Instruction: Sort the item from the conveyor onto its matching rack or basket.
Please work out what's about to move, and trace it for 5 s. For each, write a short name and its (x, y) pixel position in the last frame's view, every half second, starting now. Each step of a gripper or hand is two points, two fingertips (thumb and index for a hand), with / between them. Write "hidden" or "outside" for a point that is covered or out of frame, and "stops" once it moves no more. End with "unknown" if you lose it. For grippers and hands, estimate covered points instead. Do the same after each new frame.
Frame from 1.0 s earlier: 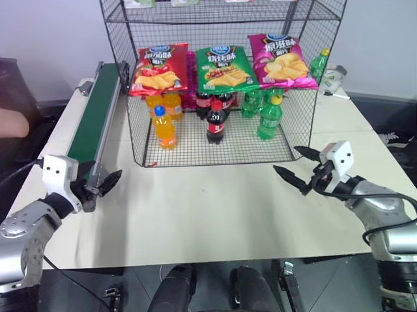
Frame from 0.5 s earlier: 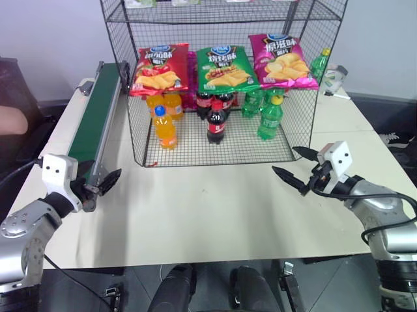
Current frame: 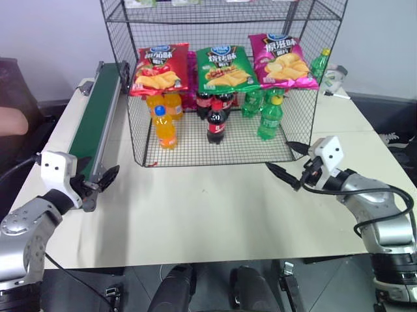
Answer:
orange soda bottle with blue cap: (165, 128) (165, 128) (164, 129) (142, 119) (55, 49) (93, 55) (92, 70) (86, 82) (81, 94) (73, 109) (65, 126)
left gripper: (92, 157)/(119, 165) (91, 157)/(119, 165) (90, 159)/(118, 165) (85, 159)/(114, 163) (75, 155)/(106, 157) (67, 153)/(98, 155) (63, 153)/(94, 156) (48, 154)/(82, 156) (43, 153)/(78, 152) (42, 152)/(77, 150) (40, 151)/(76, 148)
right gripper: (265, 162)/(285, 142) (263, 162)/(283, 142) (259, 163)/(279, 142) (249, 163)/(268, 143) (233, 161)/(251, 140) (227, 158)/(246, 136) (216, 166)/(233, 141) (202, 180)/(219, 154) (199, 185)/(216, 159) stops
human hand: outside outside (155, 108)/(173, 108) (124, 94)/(141, 91) (36, 21)/(52, 25) (76, 35)/(91, 38) (30, 16)/(46, 13) outside outside outside outside

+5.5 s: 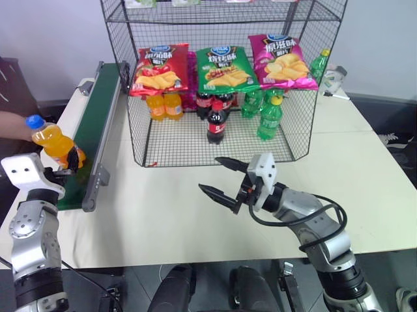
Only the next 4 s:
orange soda bottle with blue cap: (57, 144) (53, 153) (104, 132) (155, 138) (177, 137) (176, 136) (173, 136) (174, 136) (169, 136)
left gripper: (39, 150)/(74, 146) (36, 148)/(63, 145) (87, 126)/(114, 126) (140, 131)/(164, 132) (164, 131)/(185, 131) (164, 129)/(186, 129) (154, 125)/(179, 128) (147, 125)/(171, 133) (144, 135)/(167, 146)
right gripper: (198, 184)/(214, 158) (198, 185)/(214, 158) (199, 183)/(215, 157) (200, 178)/(218, 154) (206, 173)/(227, 151) (209, 173)/(230, 151) (208, 174)/(228, 152) stops

